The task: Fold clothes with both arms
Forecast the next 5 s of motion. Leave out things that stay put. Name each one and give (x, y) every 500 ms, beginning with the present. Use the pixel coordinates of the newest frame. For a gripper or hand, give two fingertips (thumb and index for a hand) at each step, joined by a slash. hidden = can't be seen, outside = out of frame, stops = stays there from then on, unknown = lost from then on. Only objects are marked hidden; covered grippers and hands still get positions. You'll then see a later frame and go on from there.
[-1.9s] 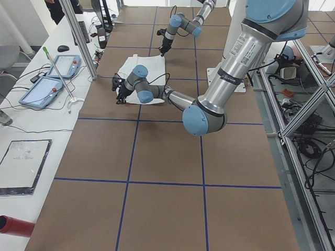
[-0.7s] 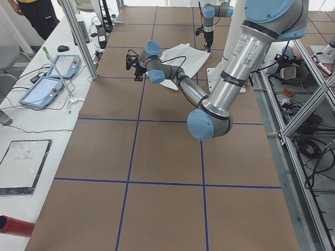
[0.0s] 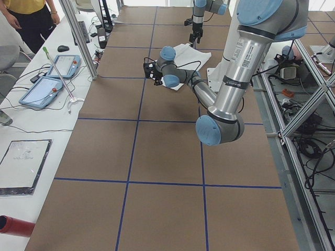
white cloth garment: (176, 66) (176, 66) (176, 66) (176, 66) (176, 66) (176, 66) (176, 66) (172, 69) (168, 73) (164, 76) (159, 78)
hand on the left: (19, 24)/(20, 28) (15, 36)/(17, 40) (8, 45)/(10, 49) (12, 45)/(14, 48) (25, 38)/(27, 42) (26, 35)/(28, 39) (28, 32)/(29, 36) (23, 38)/(25, 42) (18, 44)/(20, 48) (13, 50)/(16, 54) (12, 51)/(15, 55)
hand on the right: (53, 21)/(56, 24) (42, 26)/(44, 28) (34, 27)/(37, 29) (37, 25)/(40, 27) (45, 21)/(48, 24) (47, 21)/(50, 23) (50, 20)/(52, 22) (44, 23)/(46, 26) (37, 27)/(40, 29) (31, 31)/(34, 33) (30, 31)/(33, 34)
robot's left gripper: (156, 85)/(154, 78) (172, 89)/(169, 81) (177, 89)/(174, 82) (176, 90)/(174, 84) (178, 91)/(175, 86) (181, 91)/(178, 86) (181, 90)/(179, 86) (178, 87)/(178, 87) (165, 88)/(165, 88) (134, 89)/(134, 89) (116, 88)/(116, 88)
robot's right gripper: (191, 47)/(197, 44) (172, 41)/(178, 40) (168, 41)/(174, 39) (168, 42)/(174, 40) (168, 42)/(174, 40) (168, 43)/(173, 40) (167, 43)/(173, 40) (167, 43)/(173, 41) (167, 43)/(173, 41) (167, 43)/(173, 41) (165, 46)/(171, 44)

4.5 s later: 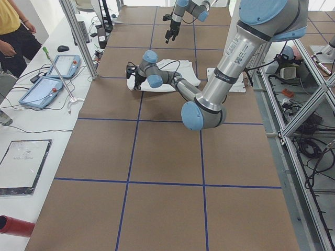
white cloth garment: (164, 76) (159, 78) (155, 79) (150, 81) stops
robot's left gripper: (134, 89)/(134, 89) (116, 88)/(116, 88) (115, 95)/(117, 86) (119, 97)/(121, 88) (120, 97)/(123, 88) (121, 98)/(124, 88) (121, 98)/(124, 88) (122, 96)/(124, 86) (122, 97)/(124, 86) (121, 99)/(123, 88) (122, 99)/(124, 88)
robot's right gripper: (167, 43)/(173, 41) (165, 46)/(171, 44) (169, 56)/(174, 53) (179, 68)/(179, 61) (183, 74)/(181, 66) (184, 77)/(181, 69) (185, 66)/(181, 58) (184, 60)/(182, 52) (179, 66)/(184, 61) (179, 68)/(187, 67) (179, 70)/(186, 69)

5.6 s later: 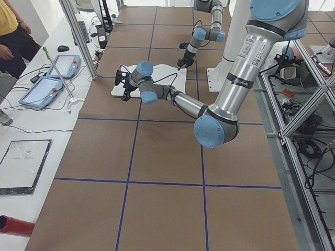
white cloth garment: (150, 81) (150, 81) (150, 81) (151, 81) (152, 80) (152, 80) (152, 80) (152, 80) (152, 80) (153, 79) (158, 77)
robot's left gripper: (123, 99)/(124, 88) (124, 99)/(126, 88) (125, 99)/(127, 88) (135, 94)/(135, 83) (164, 90)/(162, 79) (182, 93)/(178, 83) (186, 94)/(182, 85) (187, 95)/(184, 88) (187, 94)/(185, 90) (187, 90)/(187, 90) (192, 73)/(192, 73)
robot's right gripper: (178, 70)/(185, 70) (179, 71)/(184, 70) (181, 71)/(182, 71) (181, 68)/(182, 68) (182, 67)/(182, 66) (182, 66)/(183, 66) (182, 66)/(183, 66) (182, 66)/(183, 66) (182, 66)/(183, 66) (182, 65)/(183, 65) (186, 56)/(186, 56)

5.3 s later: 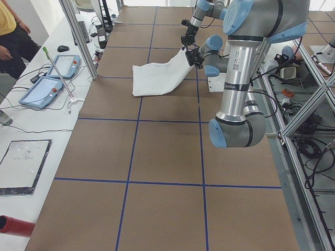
white cloth garment: (161, 76) (157, 78) (153, 79) (150, 79) (147, 79) stops
hand on the left: (9, 54)/(12, 58) (10, 54)/(12, 58) (10, 54)/(13, 58) (10, 54)/(13, 58) (10, 53)/(13, 57) (11, 48)/(14, 52) (12, 43)/(14, 47) (13, 39)/(15, 43) outside outside outside
robot's left gripper: (192, 64)/(191, 64) (171, 70)/(171, 69) (152, 76)/(152, 76) (140, 82)/(140, 81) (120, 92)/(119, 86) (114, 97)/(114, 86) (114, 103)/(118, 91) (116, 116)/(124, 103) (118, 126)/(128, 113) (116, 143)/(127, 129) (121, 156)/(132, 141)
robot's right gripper: (182, 50)/(183, 50) (164, 53)/(165, 53) (150, 59)/(151, 60) (143, 61)/(144, 61) (131, 59)/(135, 59) (124, 48)/(131, 47) (131, 32)/(135, 29) (142, 12)/(144, 10) (149, 8)/(150, 6) (150, 7)/(150, 4) (153, 4)/(152, 1)

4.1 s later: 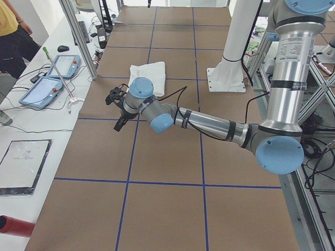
hand on the left: outside outside outside outside outside outside outside outside (9, 56)/(11, 59) (24, 43)/(28, 46) (32, 44)/(33, 49)
hand on the right: (27, 32)/(30, 35) (28, 32)/(31, 35) (29, 32)/(32, 35) (29, 32)/(32, 35) (29, 32)/(32, 35) (29, 32)/(32, 35) (29, 31)/(32, 33) (28, 29)/(32, 31) (29, 27)/(33, 29) (35, 27)/(39, 29) (39, 26)/(42, 29)
robot's left gripper: (118, 129)/(128, 116) (114, 147)/(126, 133) (124, 159)/(135, 143) (129, 169)/(138, 152) (128, 167)/(136, 150) (130, 164)/(138, 147) (134, 164)/(140, 147) (133, 161)/(140, 144) (130, 156)/(138, 140) (130, 151)/(139, 136) (127, 150)/(137, 136)
robot's right gripper: (149, 8)/(150, 5) (150, 6)/(150, 3) (154, 4)/(154, 1) (159, 5)/(158, 2) (161, 7)/(161, 4) (166, 8)/(166, 5) (170, 9)/(170, 4) stops

